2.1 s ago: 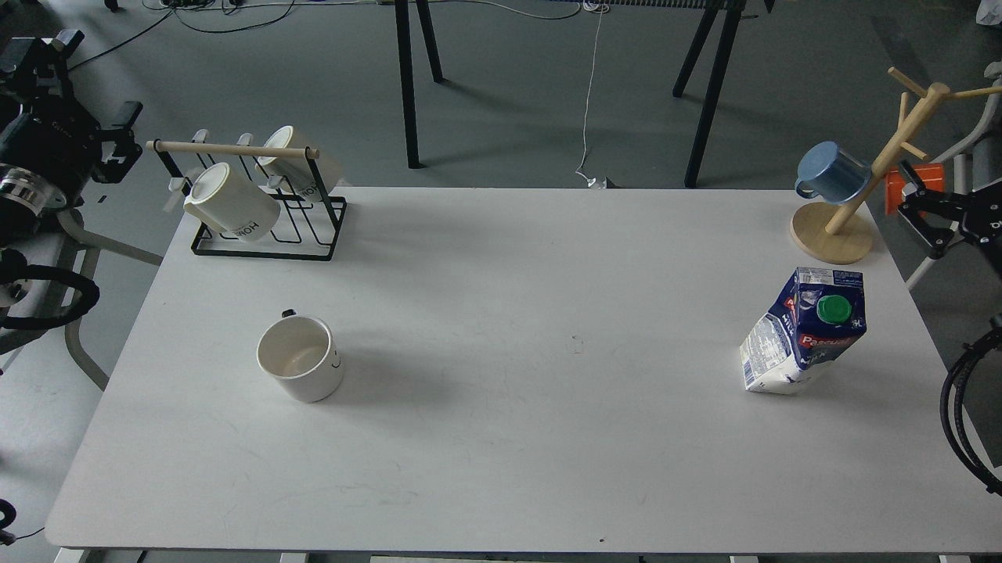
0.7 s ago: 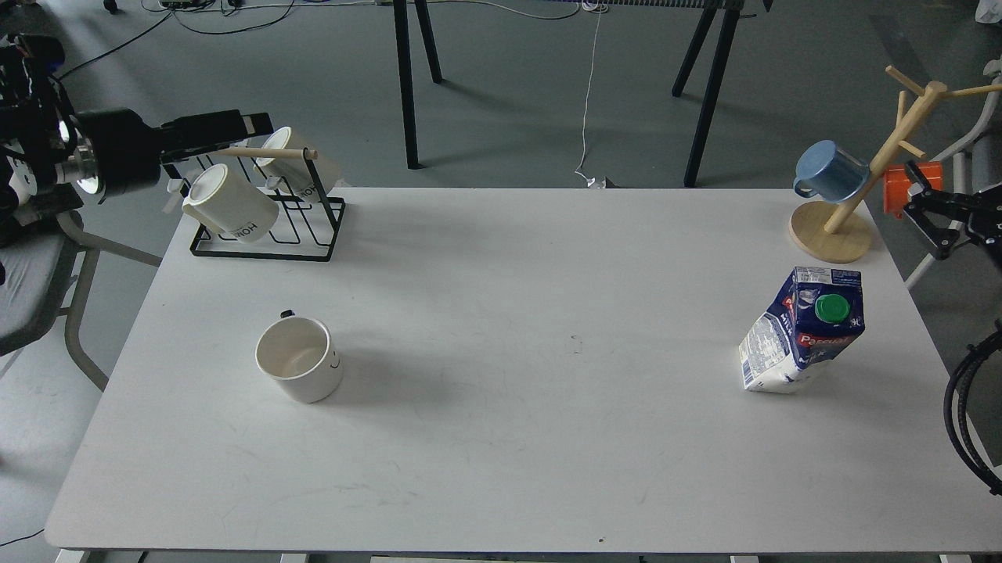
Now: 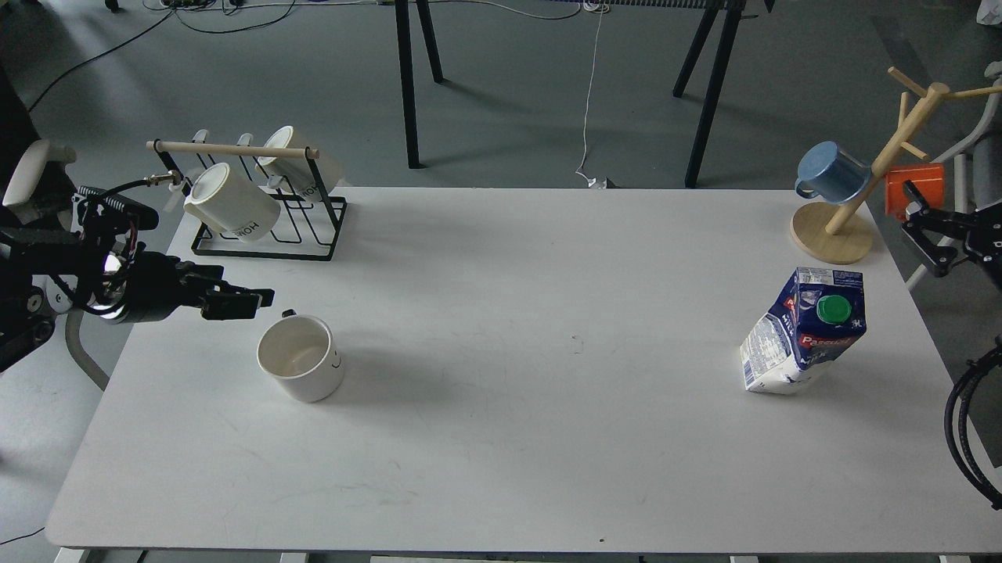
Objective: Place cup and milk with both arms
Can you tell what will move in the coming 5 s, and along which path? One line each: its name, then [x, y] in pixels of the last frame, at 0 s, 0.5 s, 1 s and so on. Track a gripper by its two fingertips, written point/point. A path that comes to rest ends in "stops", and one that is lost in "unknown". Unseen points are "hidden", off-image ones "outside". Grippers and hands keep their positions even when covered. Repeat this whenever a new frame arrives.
white mug with black handle: [301, 357] [301, 357] [301, 357] [304, 357] [321, 354] [440, 310] [508, 347] [528, 369] [526, 376] stops
robot's left gripper: [267, 294]/[219, 273] [304, 332]/[259, 312] [303, 349]/[264, 333] [287, 336]/[286, 335] [282, 332]/[282, 332] [413, 273]/[412, 273] [501, 312]/[500, 311] [517, 341]/[513, 338] [516, 346]/[500, 334] [495, 271]/[464, 278] [285, 76]/[299, 131]
robot's right gripper: [999, 144]/[908, 185] [1000, 148]/[909, 188] [996, 151]/[906, 191] [998, 154]/[907, 194] [1000, 156]/[909, 196] outside/[942, 197] outside/[945, 201] outside/[948, 203] outside/[946, 204] outside/[970, 179] outside

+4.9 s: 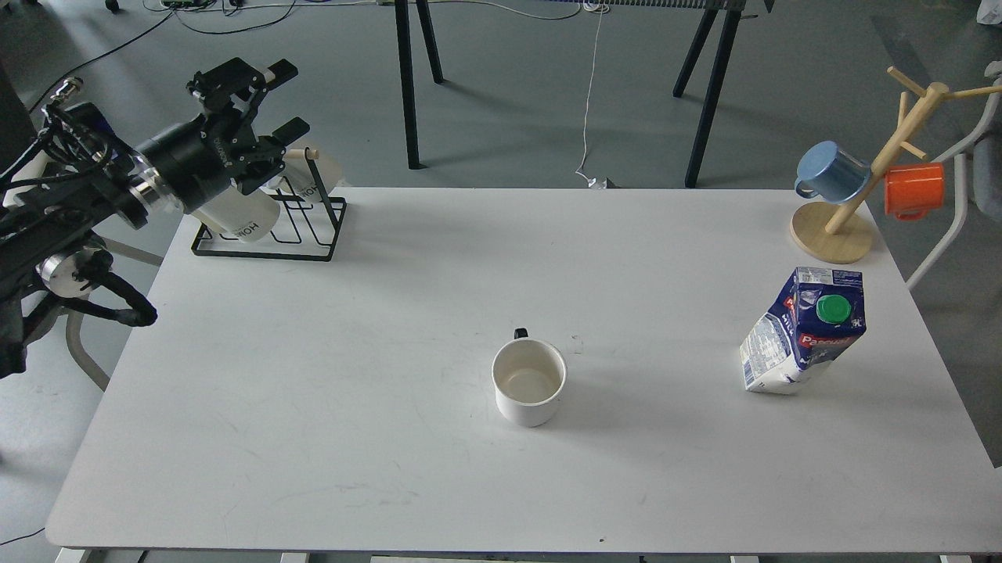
blue and white milk carton: [802, 330] [802, 330] [802, 330] [802, 330] [802, 330] [801, 330] [780, 326] [703, 310] [640, 336] [622, 350] [617, 369]
robot's left gripper: [300, 77]/[312, 130] [272, 103]/[287, 157] [279, 112]/[292, 165] [285, 118]/[298, 171] [283, 132]/[296, 185] [281, 143]/[293, 195] [280, 147]/[292, 200] [281, 148]/[293, 201] [283, 153]/[293, 205] stops
robot's right gripper: outside [975, 407]/[900, 429] [864, 422]/[800, 446] [852, 372]/[787, 396] [836, 348]/[772, 369] [829, 337]/[768, 352] [796, 337]/[782, 341] [711, 320]/[697, 325] [651, 345]/[635, 354] [636, 356]/[615, 368] [655, 358]/[598, 390]

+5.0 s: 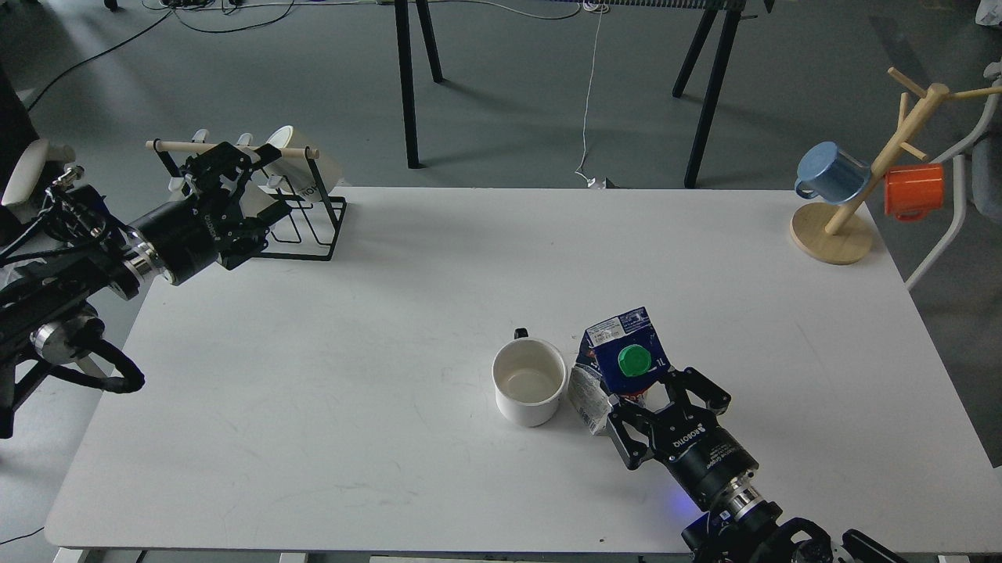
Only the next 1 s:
robot's right gripper: [655, 358]/[598, 391] [671, 393]/[615, 428] [863, 432]/[796, 468]

